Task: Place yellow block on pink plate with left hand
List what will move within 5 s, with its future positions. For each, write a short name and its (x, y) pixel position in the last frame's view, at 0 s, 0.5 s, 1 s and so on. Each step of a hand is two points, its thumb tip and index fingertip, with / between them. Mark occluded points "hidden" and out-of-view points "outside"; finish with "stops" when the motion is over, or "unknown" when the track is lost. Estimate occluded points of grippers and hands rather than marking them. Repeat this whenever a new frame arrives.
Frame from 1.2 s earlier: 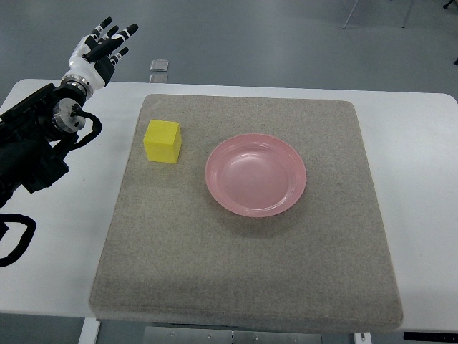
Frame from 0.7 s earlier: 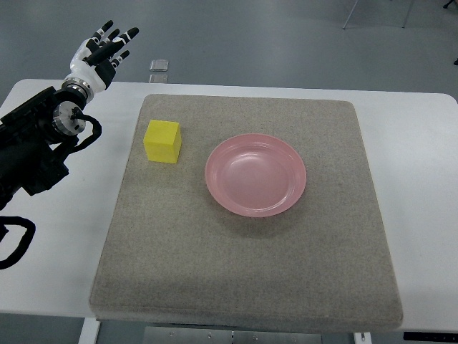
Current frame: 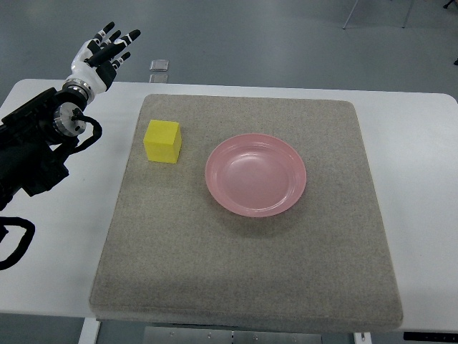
yellow block: (162, 141) (162, 141) (162, 141) (162, 141) (162, 141) (162, 141) (162, 141) (163, 140) (163, 139) (165, 135) (181, 114)
black and white robot hand: (139, 32)/(113, 23) (152, 44)/(127, 26) (158, 67)/(143, 35) (149, 98)/(156, 53) (143, 121)/(166, 75) (146, 142)/(173, 100) (153, 149)/(181, 107) (158, 149)/(185, 111) (159, 146)/(182, 115) (161, 142)/(180, 117) (177, 121)/(197, 95)

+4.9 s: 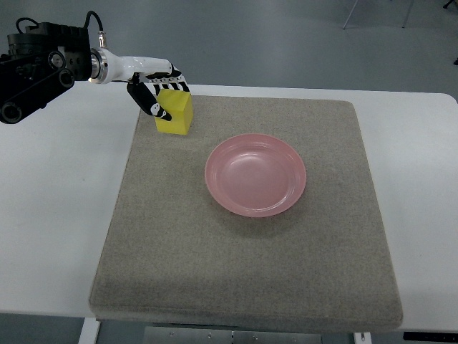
yellow block: (174, 112) (219, 124) (255, 153) (255, 162) (258, 166) (262, 168) stops
black and white robot hand: (170, 119)/(190, 93) (213, 133)/(239, 106) (248, 161)/(276, 137) (249, 171)/(276, 148) (248, 173)/(277, 148) (247, 173)/(278, 146) (215, 142)/(241, 111) (173, 109)/(185, 71) (155, 96)/(149, 46) (157, 70)/(130, 41) (146, 51)/(115, 42)

